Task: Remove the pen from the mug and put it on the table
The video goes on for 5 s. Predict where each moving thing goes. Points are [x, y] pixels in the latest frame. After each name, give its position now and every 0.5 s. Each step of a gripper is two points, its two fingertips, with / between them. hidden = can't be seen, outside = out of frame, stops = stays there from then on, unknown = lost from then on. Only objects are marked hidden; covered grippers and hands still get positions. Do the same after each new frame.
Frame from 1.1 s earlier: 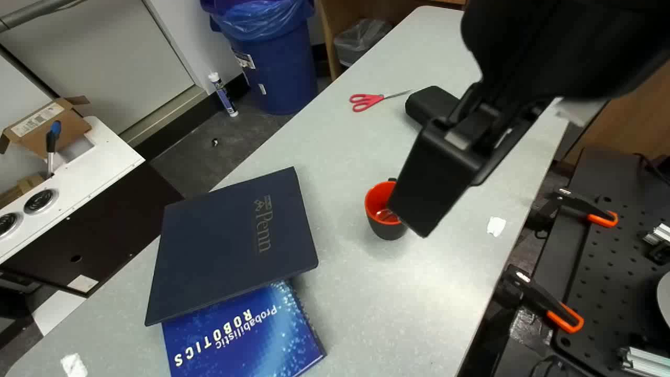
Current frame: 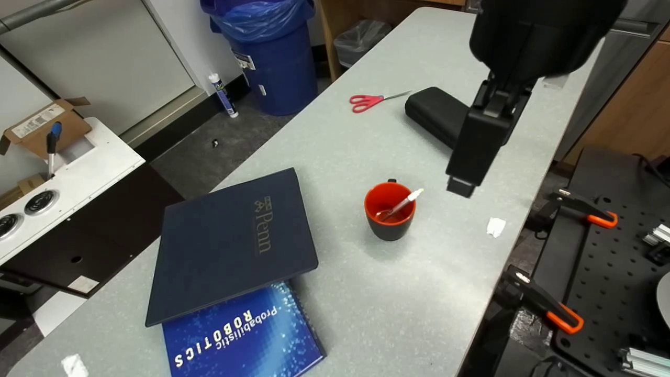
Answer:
gray and white pen: [401, 205] [401, 205] [401, 205] [401, 205] [401, 205] [401, 205] [401, 205] [401, 205] [399, 206] [399, 199] [403, 183]
gripper: [487, 134]/[460, 187] [491, 142]/[468, 191] [493, 135]/[471, 185] [480, 127]/[461, 171] [445, 146]/[421, 184] [441, 149]/[417, 187] [429, 168]/[410, 207] [424, 182]/[406, 221] [418, 194]/[408, 216] [414, 202]/[412, 207] [422, 181]/[419, 186]

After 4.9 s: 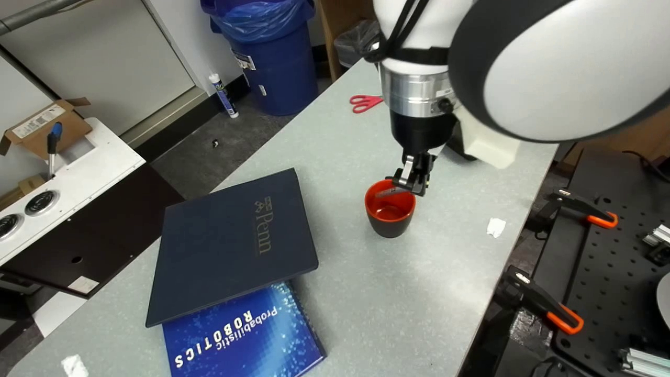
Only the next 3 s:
gray and white pen: [400, 190] [426, 144] [437, 118] [407, 140] [387, 162] [384, 171] [387, 172]
gripper: [419, 185]/[417, 191] [451, 139]/[447, 145] [458, 119]/[453, 123] [419, 148]/[415, 151] [399, 175]/[392, 179] [405, 171]/[379, 184] [407, 163]/[372, 177]

